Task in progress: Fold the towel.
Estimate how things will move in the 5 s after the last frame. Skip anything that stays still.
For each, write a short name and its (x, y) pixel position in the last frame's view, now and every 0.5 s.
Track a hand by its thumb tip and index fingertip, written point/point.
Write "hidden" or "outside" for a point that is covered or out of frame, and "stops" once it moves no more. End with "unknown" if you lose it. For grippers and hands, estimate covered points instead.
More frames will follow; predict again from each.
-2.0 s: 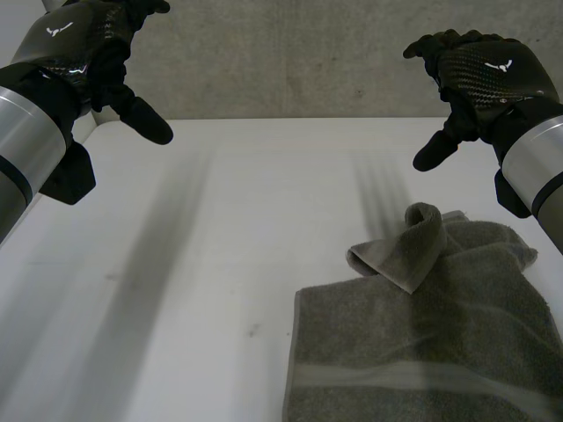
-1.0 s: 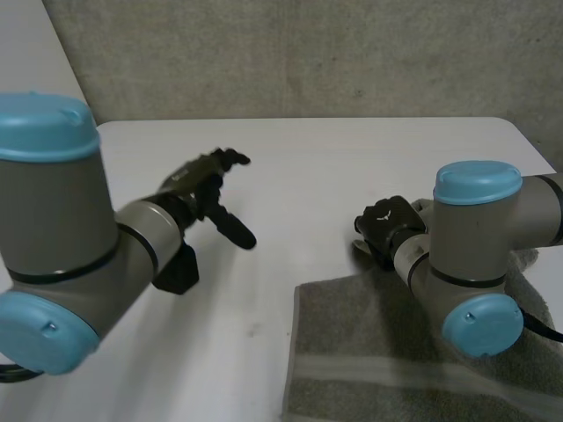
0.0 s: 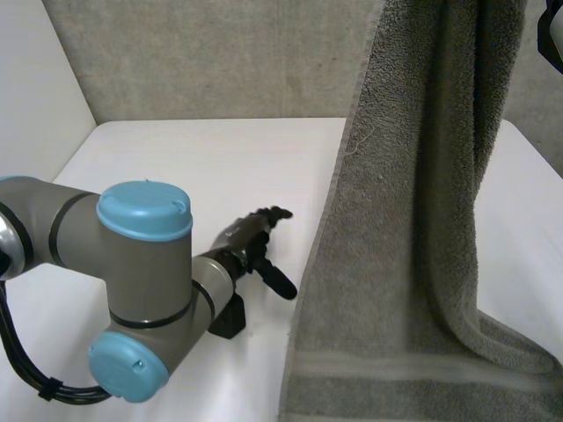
gray towel: (409, 220) (398, 215) (388, 210) (361, 176) (333, 195) (293, 249) (290, 252) (288, 255) stops
left robot hand: (293, 295)/(290, 215) (277, 262)/(278, 208) (261, 229)/(266, 200) (204, 166)/(213, 146) (179, 234)/(190, 214) (188, 304)/(200, 279) (167, 323)/(181, 288) (146, 341)/(162, 298) (139, 349)/(156, 302) (140, 351)/(158, 304) (141, 353)/(161, 305)
right robot hand: (475, 0)/(448, 0) (481, 10)/(454, 0) (486, 21)/(460, 0) (485, 45)/(463, 27) (467, 178)/(445, 144) (459, 284)/(437, 258) (464, 282)/(442, 255) (470, 280)/(448, 252) stops

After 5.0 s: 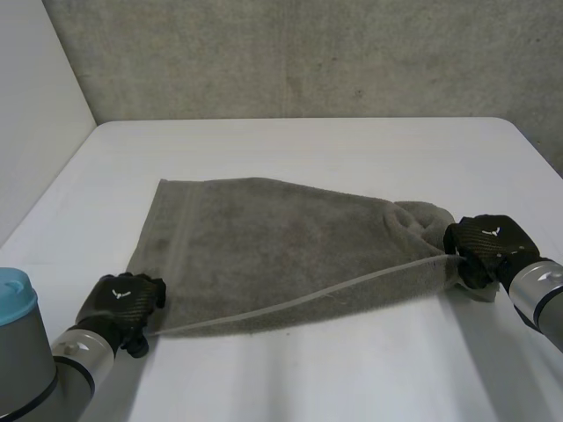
gray towel: (287, 256) (292, 245) (296, 180) (306, 116) (321, 76) (311, 185) (311, 238) (310, 245) (309, 239) (308, 234) (320, 234)
left robot hand: (141, 353)/(161, 305) (136, 303)/(150, 271) (76, 165)/(90, 132) (65, 64)/(78, 33) (111, 26)/(120, 10) (152, 210)/(165, 191) (118, 269)/(137, 246) (126, 274)/(146, 235) (145, 266)/(163, 207) (163, 257)/(180, 180) (169, 256)/(184, 175)
right robot hand: (471, 281)/(449, 251) (477, 269)/(456, 240) (530, 135)/(520, 99) (559, 38)/(554, 6) (553, 19)/(543, 1) (478, 199)/(457, 177) (516, 251)/(482, 221) (513, 266)/(481, 233) (500, 272)/(473, 237) (486, 278)/(466, 241) (511, 264)/(493, 237)

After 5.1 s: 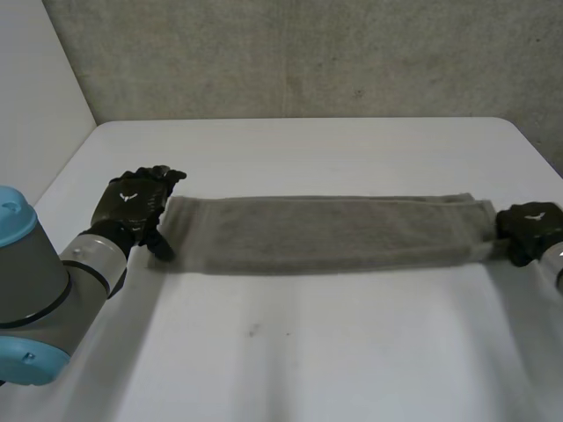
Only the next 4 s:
gray towel: (323, 234) (378, 245) (325, 247) (316, 248) (306, 249) (293, 251) (293, 251) (290, 251) (287, 251)
left robot hand: (169, 257)/(184, 176) (168, 258)/(184, 177) (166, 261)/(181, 179) (168, 264)/(184, 182) (170, 267)/(187, 185) (184, 262)/(200, 181) (262, 246)/(275, 166) (248, 212)/(254, 125) (218, 182)/(218, 86)
right robot hand: (517, 260)/(501, 236) (520, 168)/(504, 141) (260, 297)/(227, 263) (312, 258)/(286, 226) (364, 220)/(345, 189) (280, 283)/(249, 240) (341, 235)/(325, 159) (365, 182)/(352, 90) (377, 138)/(363, 36)

